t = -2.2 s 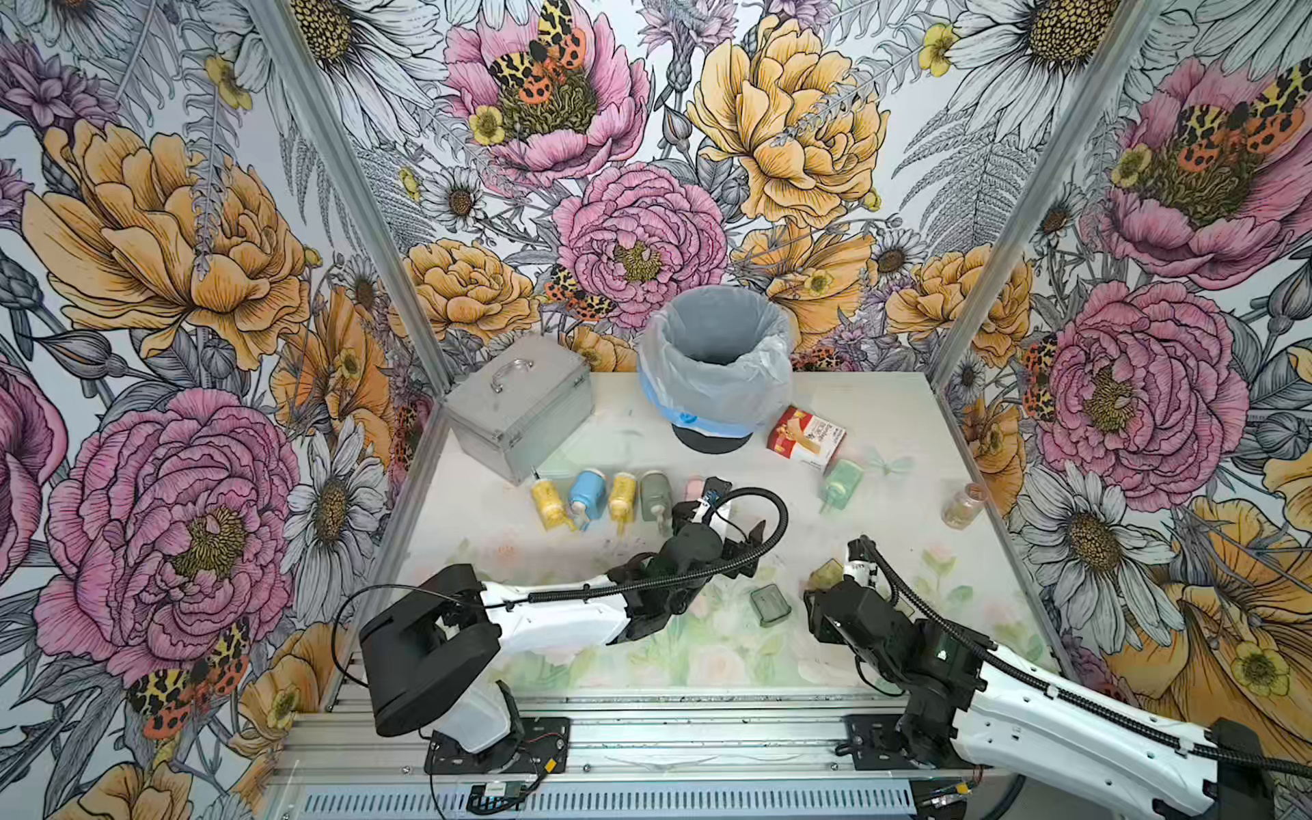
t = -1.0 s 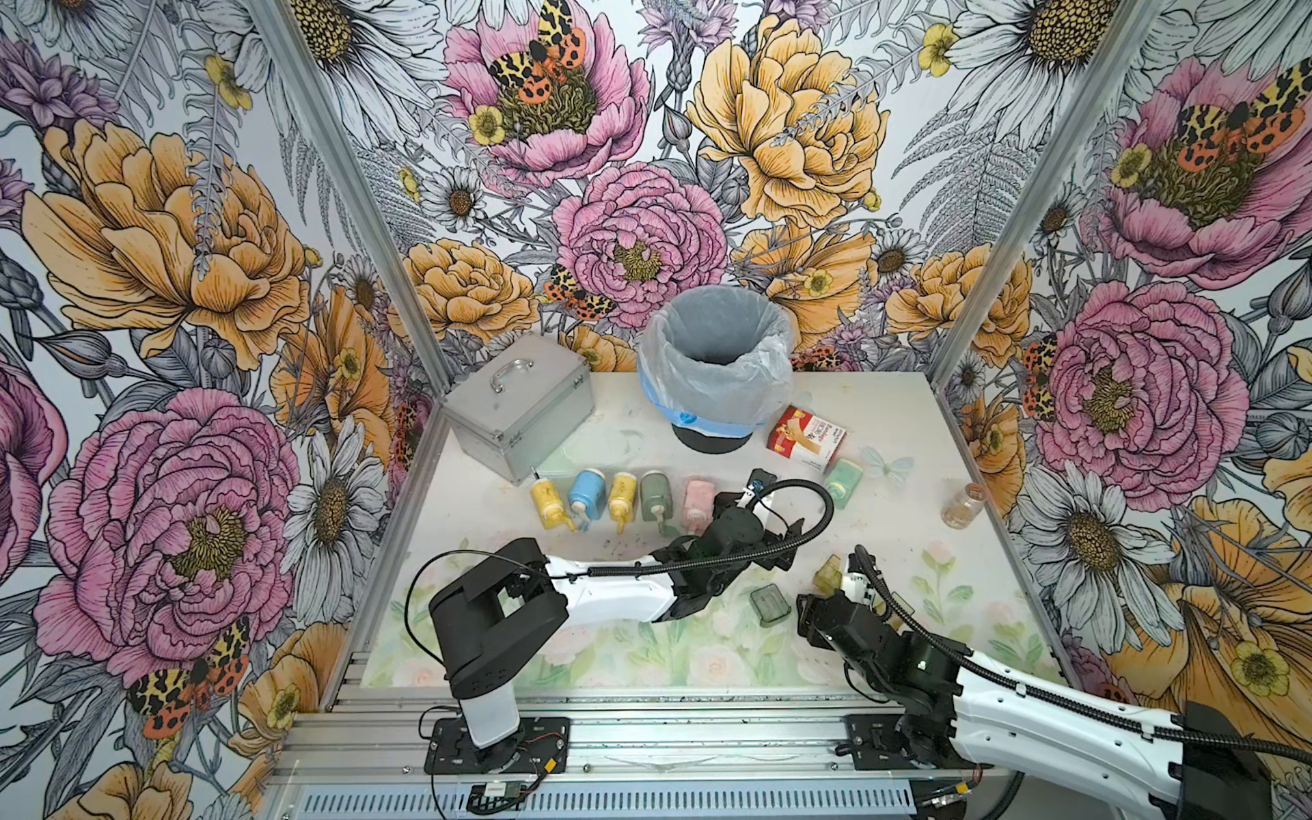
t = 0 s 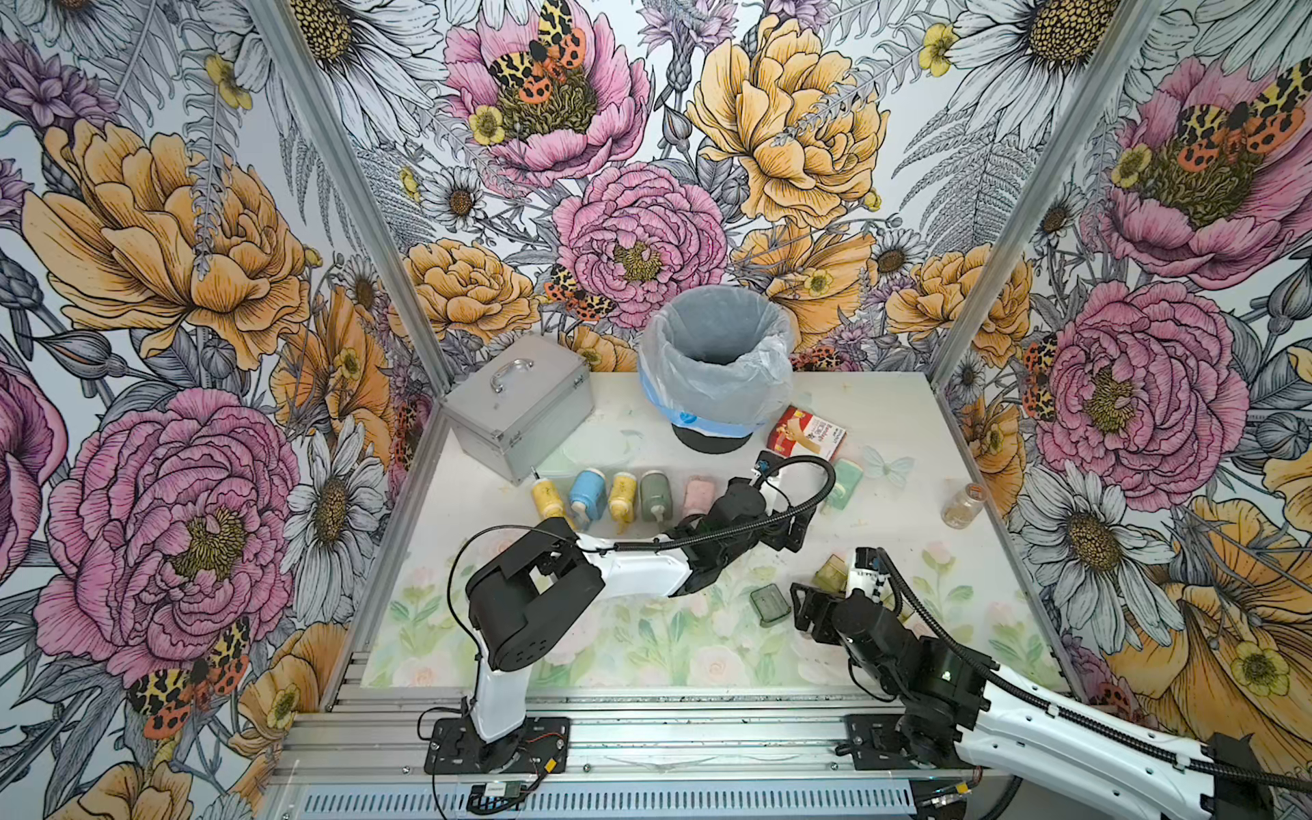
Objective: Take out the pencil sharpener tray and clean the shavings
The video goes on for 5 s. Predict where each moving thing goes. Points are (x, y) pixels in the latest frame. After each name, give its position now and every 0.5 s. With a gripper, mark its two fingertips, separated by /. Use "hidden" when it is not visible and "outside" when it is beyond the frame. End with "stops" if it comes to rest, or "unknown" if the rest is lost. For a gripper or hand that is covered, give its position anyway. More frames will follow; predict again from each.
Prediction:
green pencil sharpener: (843, 484) (843, 484) (843, 484) (843, 484) (843, 484) (843, 484) (843, 484) (842, 483) (834, 484) (815, 492) (795, 498)
robot's left gripper: (767, 484)/(814, 508) (774, 481)/(819, 503) (789, 461)/(834, 481) (800, 466)/(842, 486) (816, 459)/(857, 481) (816, 470)/(856, 491) (818, 469)/(860, 488) (821, 469)/(852, 482) (823, 477)/(847, 489) (803, 495)/(826, 509) (787, 491)/(811, 506)
robot's right gripper: (793, 587)/(837, 595) (815, 570)/(859, 581) (848, 540)/(889, 563) (883, 526)/(909, 562) (900, 532)/(916, 571) (902, 529)/(917, 568) (903, 529)/(918, 567) (906, 526)/(920, 564) (904, 524)/(918, 561) (897, 525)/(911, 561) (869, 517)/(889, 548)

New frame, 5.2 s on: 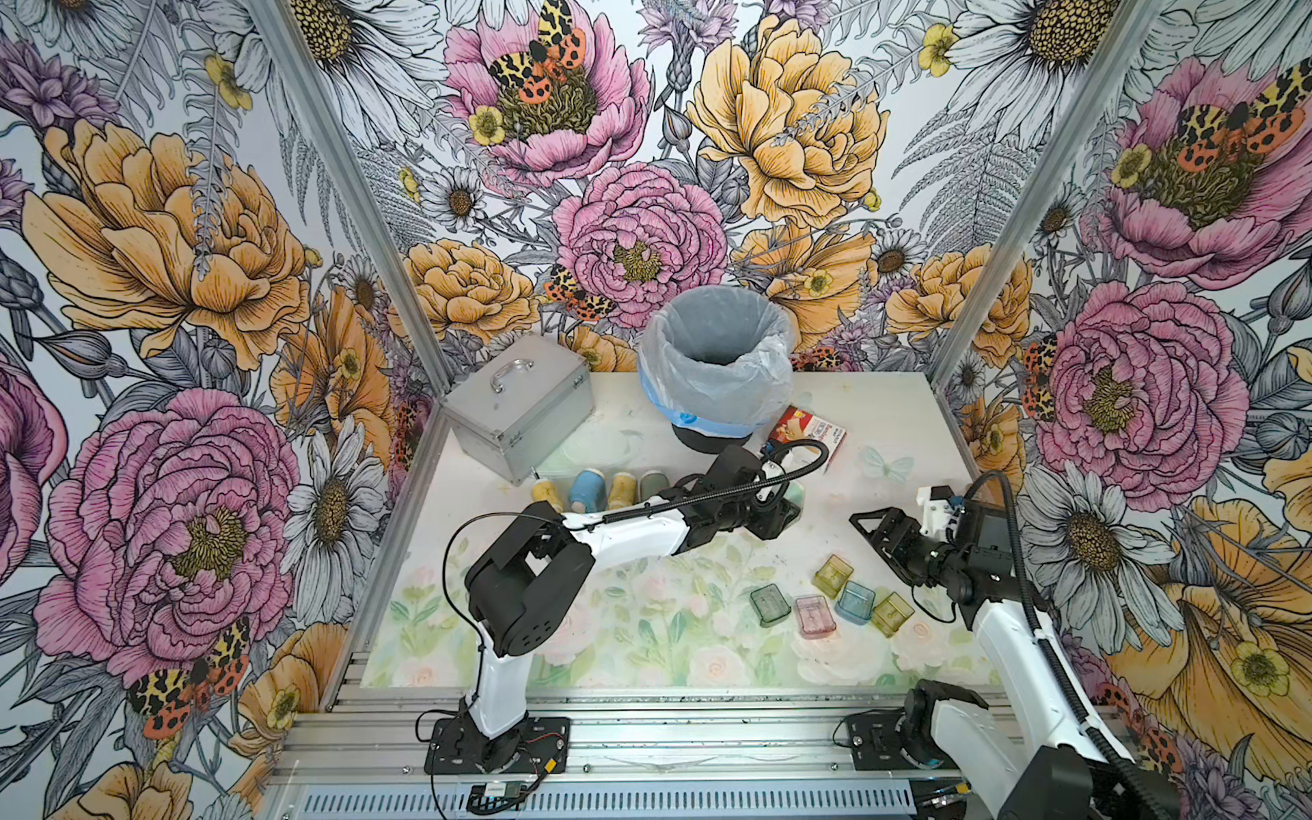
green pencil sharpener: (785, 500) (766, 508) (755, 519) (746, 531) (737, 542) (730, 556) (726, 562) (728, 566) (724, 568) (704, 570) (681, 565)
clear green shavings tray: hidden hidden (765, 543) (760, 551) (753, 563) (744, 580) (740, 588) (740, 592) (738, 594) (741, 591) (740, 580)
robot's left gripper: (774, 497)/(798, 513) (759, 503)/(780, 517) (759, 522)/(774, 536) (752, 529)/(761, 544) (746, 536)/(751, 556) (744, 550)/(744, 575) (742, 556)/(740, 585) (743, 560)/(741, 589) (740, 563)/(737, 592) (723, 569)/(721, 600) (701, 563)/(701, 595)
robot's right gripper: (851, 518)/(873, 543) (823, 520)/(849, 532) (807, 524)/(831, 528) (789, 540)/(808, 534) (773, 565)/(782, 547) (764, 575)/(768, 545) (762, 593)/(760, 557) (748, 602)/(747, 568) (748, 598)/(747, 570) (752, 601)/(750, 572) (753, 588)/(753, 560)

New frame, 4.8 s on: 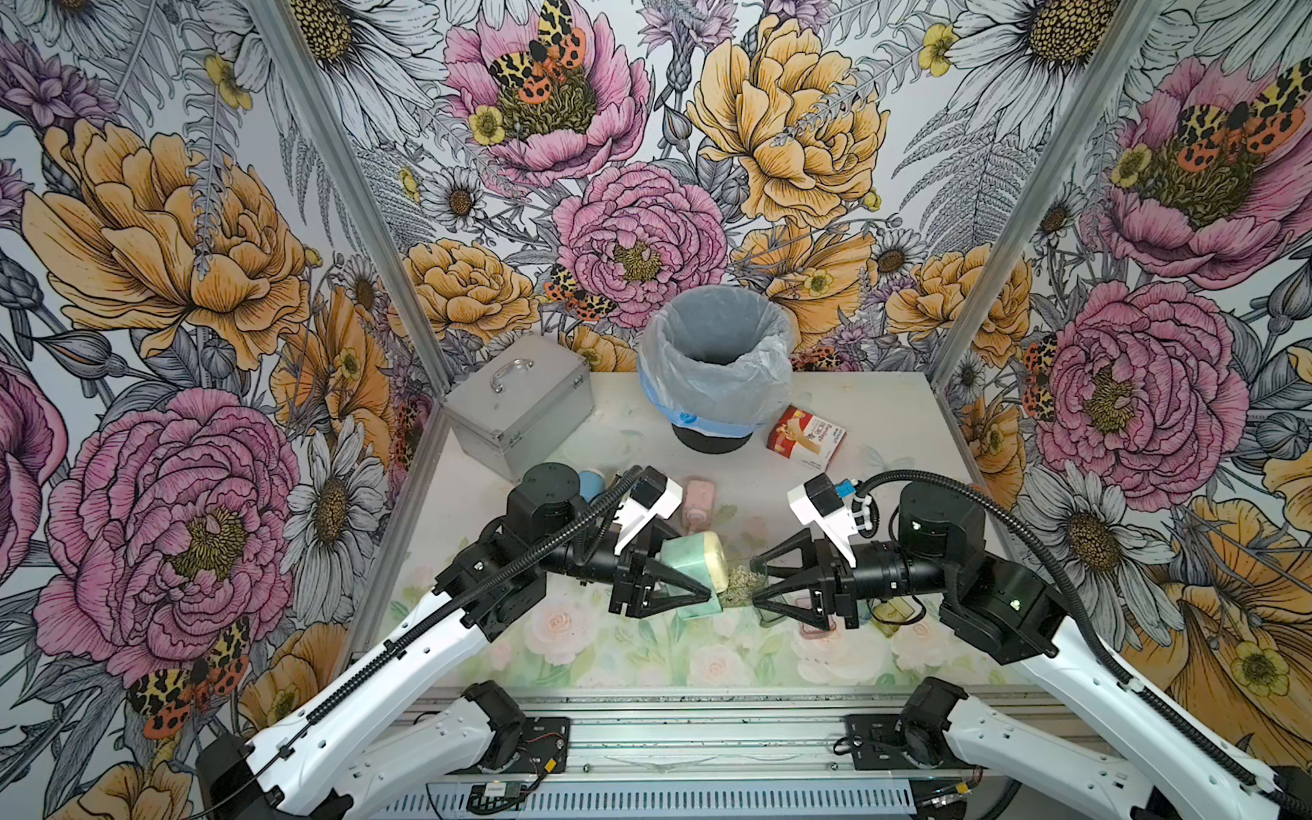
green pencil sharpener: (693, 572) (664, 556) (623, 521) (617, 504) (628, 502) (652, 507) (674, 516) (690, 526) (696, 531) stops
clear green shavings tray: (742, 588) (738, 568) (722, 521) (703, 447) (692, 382) (695, 345) (702, 324) (710, 308) (712, 296) (718, 288) (733, 296)
robot's left gripper: (709, 565)/(708, 596) (678, 543)/(683, 574) (633, 507)/(649, 531) (622, 499)/(644, 514) (624, 500)/(649, 511) (655, 514)/(682, 526) (668, 516)/(699, 528) (683, 528)/(715, 542) stops
robot's right gripper: (753, 595)/(752, 567) (754, 580)/(754, 552) (738, 529)/(742, 505) (717, 452)/(726, 436) (698, 377)/(710, 371) (706, 345)/(720, 348) (706, 325)/(719, 337) (721, 296)/(730, 318) (718, 281)/(720, 310) (719, 272)/(711, 303) (742, 264)/(729, 294)

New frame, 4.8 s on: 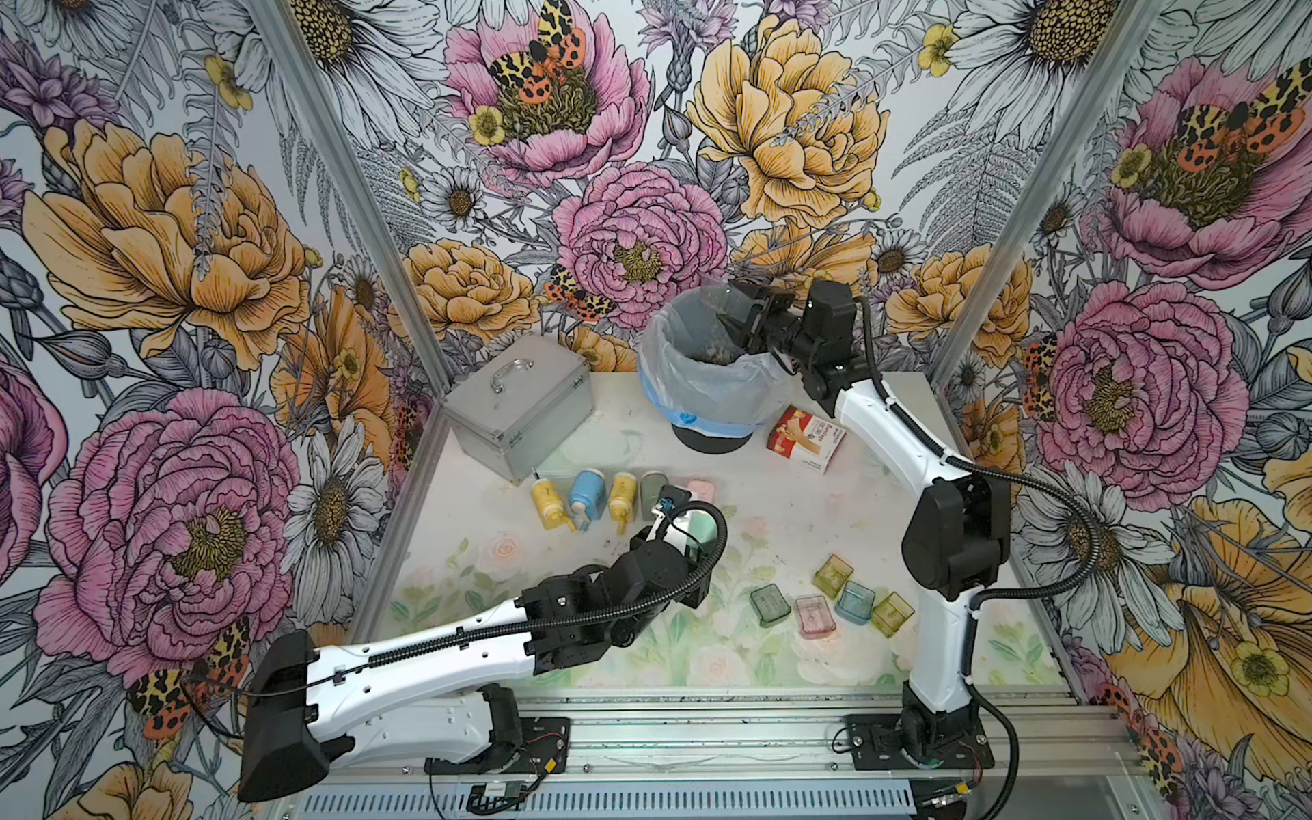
green pencil sharpener: (695, 533) (701, 533) (718, 530) (718, 518) (721, 510) (727, 508) (734, 508) (740, 510) (740, 512) hidden hidden
clear green shavings tray: (730, 301) (738, 287) (734, 338) (732, 330) (735, 333) (748, 341) (763, 365) (789, 394) (816, 428) (837, 449) (853, 469)
robot's left gripper: (685, 529)/(718, 543) (684, 530)/(718, 543) (704, 526)/(736, 540) (700, 508)/(732, 519) (705, 500)/(736, 511) (712, 501)/(741, 513) (724, 496)/(753, 507) (729, 493)/(757, 503) (728, 500)/(755, 511) (729, 506)/(759, 518) (734, 498)/(767, 511)
robot's right gripper: (730, 280)/(719, 309) (744, 275)/(731, 305) (739, 323)/(731, 352) (736, 317)/(729, 346) (739, 321)/(740, 347) (753, 333)/(762, 353) (770, 356)/(784, 373) (793, 389)/(813, 401) (820, 424)/(842, 435) (842, 444)/(864, 457) (855, 464)/(879, 478)

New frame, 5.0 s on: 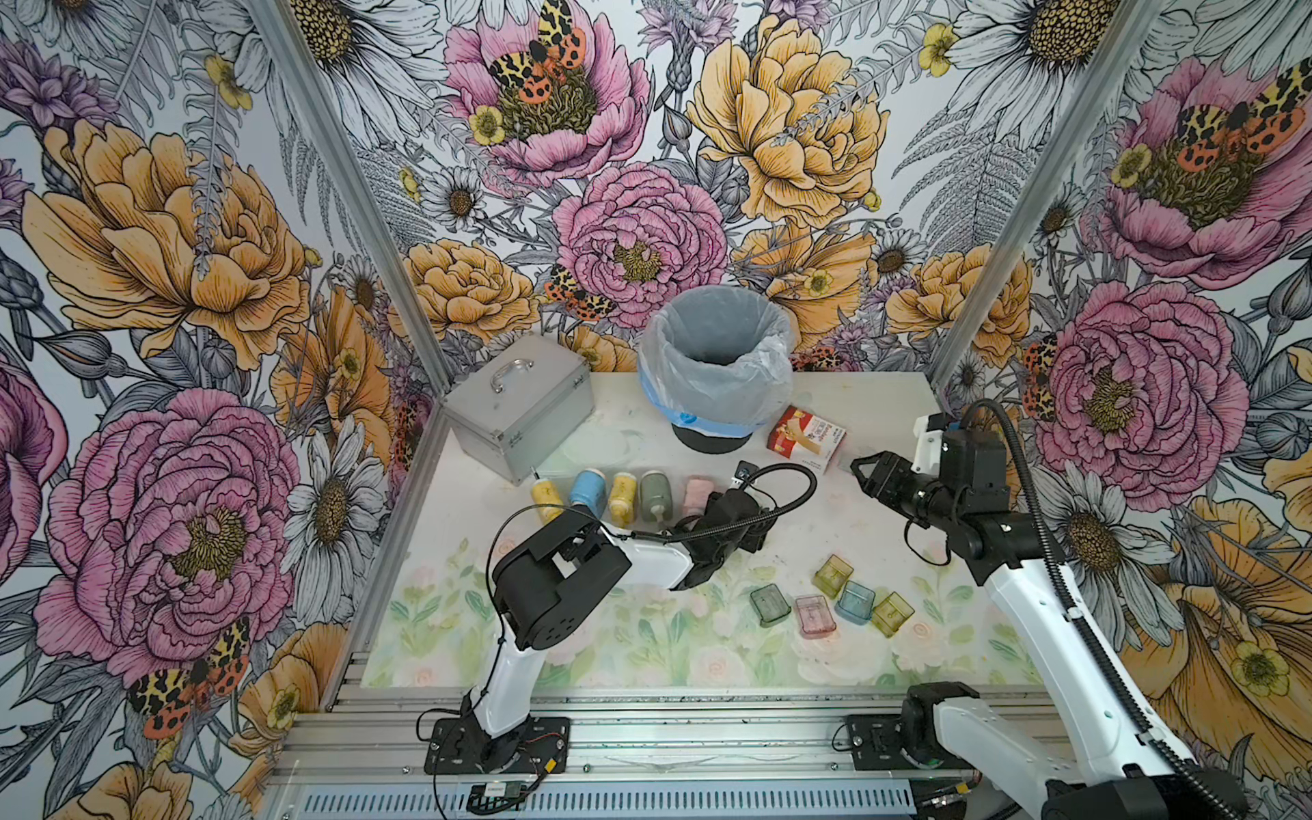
clear green shavings tray: (853, 469) (863, 508) (873, 541) (876, 560) stops
robot's left gripper: (734, 498)/(767, 511) (737, 495)/(769, 510) (740, 486)/(773, 502) (740, 481)/(774, 497) (738, 482)/(771, 498) (737, 481)/(771, 497) (737, 479)/(771, 495) (724, 464)/(762, 481) (686, 449)/(738, 469) (624, 437)/(680, 447) (514, 437)/(574, 426)
robot's right gripper: (855, 464)/(879, 478) (867, 504)/(892, 518) (880, 533)/(907, 548) (883, 558)/(909, 575) (880, 558)/(905, 576) (878, 551)/(904, 569) (868, 552)/(899, 575) (866, 537)/(903, 562) (864, 508)/(907, 531) (857, 474)/(903, 498) (865, 460)/(916, 483)

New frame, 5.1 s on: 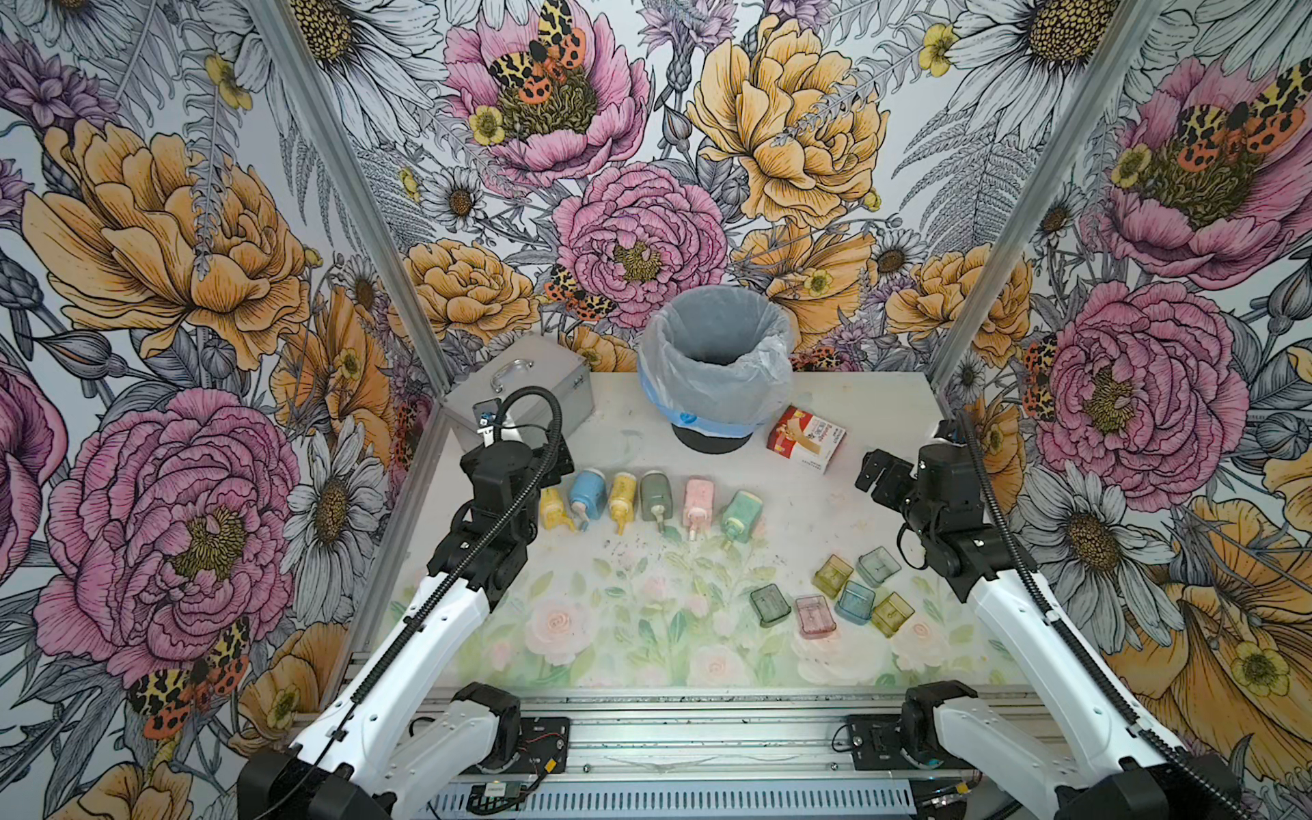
robot's left gripper: (493, 442)/(552, 426) (439, 466)/(498, 446) (430, 476)/(483, 452) (461, 473)/(511, 457) (500, 468)/(551, 467) (491, 475)/(542, 472) (506, 474)/(554, 475) (503, 476)/(553, 474) (498, 477)/(549, 472) stops
robot's right gripper: (867, 456)/(920, 479) (889, 454)/(945, 480) (891, 463)/(950, 484) (875, 476)/(933, 488) (869, 483)/(927, 494) (859, 485)/(917, 492) (862, 485)/(918, 493) (866, 464)/(920, 472) (859, 472)/(912, 478) stops

